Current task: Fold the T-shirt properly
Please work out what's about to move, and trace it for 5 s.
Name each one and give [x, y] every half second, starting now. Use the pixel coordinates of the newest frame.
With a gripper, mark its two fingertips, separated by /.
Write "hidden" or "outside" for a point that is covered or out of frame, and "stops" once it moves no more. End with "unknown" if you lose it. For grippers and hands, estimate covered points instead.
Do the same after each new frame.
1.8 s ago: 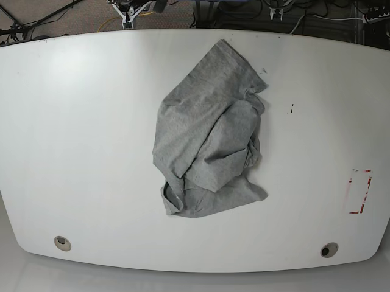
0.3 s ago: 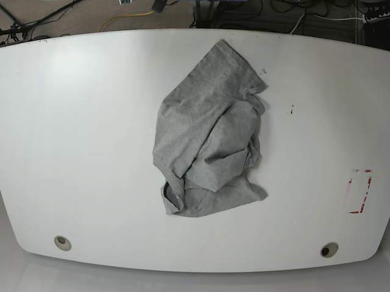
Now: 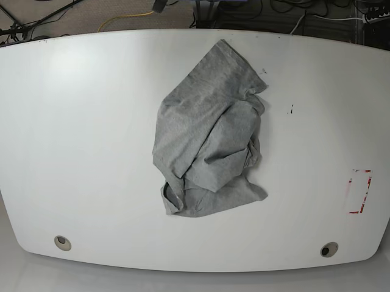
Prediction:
grey T-shirt: [211, 135] [211, 135] [211, 135] [211, 135] [211, 135] [211, 135] [211, 135] [206, 134] [185, 131] [176, 128] [170, 128]
robot's left gripper: outside [342, 11]/[325, 10] [356, 29]/[328, 30] [350, 40]/[323, 42] [341, 54]/[312, 53] [338, 81]/[308, 78] [338, 87]/[307, 84] [335, 88]/[305, 84] [312, 109]/[283, 104] [264, 141]/[236, 134] [231, 146]/[207, 137]
robot's right gripper: outside outside [126, 38]/[115, 38] [126, 94]/[115, 94] [141, 148]/[116, 151] [162, 150]/[143, 153] [169, 157]/[152, 156] [167, 154]/[165, 154] [142, 162]/[139, 162] [137, 154]/[135, 154] [136, 153]/[134, 154]

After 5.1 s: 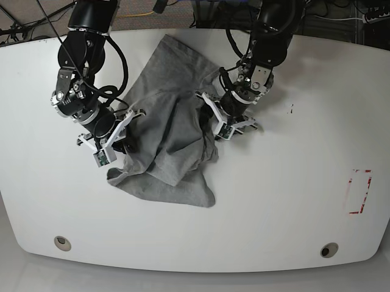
grey T-shirt: [168, 128] [174, 129] [177, 156] [146, 189] [144, 198] [147, 196] [146, 194] [144, 192] [181, 222] [212, 250] [205, 187]
robot's left gripper: [216, 143]/[201, 135] [213, 141]/[212, 141] [273, 174]/[272, 174] [298, 202]/[297, 202] [227, 172]/[211, 157] [196, 165]/[177, 149] [197, 178]/[179, 164] [192, 177]/[191, 176] [259, 214]/[258, 213] [335, 248]/[334, 247] [314, 173]/[313, 172]
robot's right gripper: [134, 153]/[132, 153] [134, 152]/[132, 153] [115, 189]/[113, 189] [100, 240]/[98, 241] [115, 248]/[113, 249] [117, 244]/[114, 245] [117, 237]/[115, 238] [116, 238]/[113, 239] [94, 280]/[91, 281] outside [100, 211]/[98, 212]

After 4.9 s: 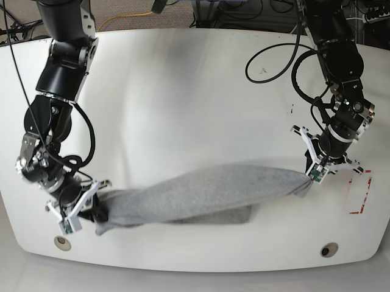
grey T-shirt: [205, 197] [204, 146] [213, 131] [221, 119] [221, 119] [221, 120] [222, 120] [223, 121] [220, 122] [212, 152] [217, 219]
robot's left gripper: [316, 187]/[315, 187] [310, 125]/[309, 125] [317, 103]/[315, 102] [319, 95]/[318, 94] [317, 98]/[316, 97] [319, 102]/[318, 101] [319, 102]/[318, 101] [319, 102]/[317, 101] [318, 105]/[317, 104] [300, 151]/[299, 151] [325, 227]/[324, 227]
robot's right gripper: [99, 229]/[97, 230] [109, 145]/[107, 145] [123, 101]/[120, 102] [117, 80]/[96, 82] [131, 119]/[111, 125] [160, 131]/[141, 137] [176, 126]/[158, 134] [177, 134]/[172, 136] [164, 147]/[162, 147] [124, 185]/[123, 186] [101, 265]/[99, 266]

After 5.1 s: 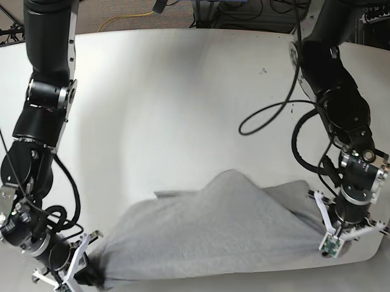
grey T-shirt: [218, 233] [198, 223] [207, 179] [217, 136] [226, 114] [227, 111] [231, 113] [236, 115] [236, 116] [216, 117] [209, 117]
robot's left gripper: [338, 245]/[336, 245] [341, 255]/[339, 254] [311, 152]/[310, 151] [307, 93]/[306, 92] [312, 68]/[311, 67] [309, 89]/[297, 78] [341, 107]/[327, 100] [344, 101]/[330, 95] [339, 97]/[325, 90] [296, 80]/[284, 71] [323, 141]/[308, 135]
robot's right gripper: [96, 280]/[94, 281] [71, 283]/[70, 284] [85, 166]/[83, 166] [95, 96]/[93, 97] [105, 77]/[83, 84] [113, 107]/[90, 111] [120, 122]/[100, 122] [150, 127]/[131, 127] [150, 125]/[149, 125] [117, 131]/[116, 132] [120, 129]/[119, 129]

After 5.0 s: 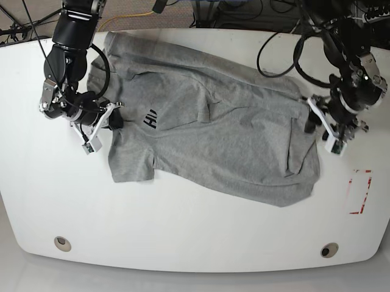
grey T-shirt: [209, 117] [210, 118] [210, 118] [211, 119] [212, 119] [212, 114] [212, 130] [227, 207] [210, 268] [196, 213] [194, 167]
robot's left gripper: [323, 141]/[308, 135] [343, 170]/[325, 168] [340, 171]/[324, 174] [325, 180]/[309, 185] [310, 185]/[302, 188] [316, 184]/[316, 184] [334, 195]/[333, 195] [359, 249]/[358, 249] outside [361, 254]/[360, 254] [347, 158]/[347, 157]
robot's right gripper: [120, 129]/[119, 129] [125, 132]/[125, 132] [126, 131]/[125, 132] [125, 131]/[125, 132] [125, 132]/[124, 132] [119, 145]/[118, 146] [107, 167]/[106, 167] [94, 234]/[93, 235] outside [43, 234]/[42, 235] [80, 141]/[79, 141]

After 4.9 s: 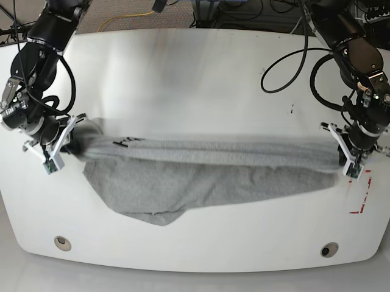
grey T-shirt: [193, 171] [200, 149] [208, 128] [216, 116] [223, 109] [224, 109] [224, 109] [224, 109] [224, 111] stops
robot's left gripper: [347, 173]/[346, 173] [349, 118]/[348, 117] [355, 96]/[339, 89] [370, 86]/[351, 78] [383, 88]/[368, 84] [379, 100]/[363, 96] [344, 99]/[329, 93] [347, 94]/[332, 89] [347, 94]/[332, 89] [349, 94]/[334, 88] [372, 105]/[356, 102]
robot's right gripper: [75, 154]/[74, 155] [88, 102]/[87, 102] [94, 75]/[86, 78] [92, 69]/[68, 77] [119, 69]/[99, 77] [127, 77]/[106, 86] [155, 78]/[135, 90] [154, 78]/[153, 79] [140, 93]/[139, 94] [137, 105]/[130, 108] [108, 125]/[90, 130]

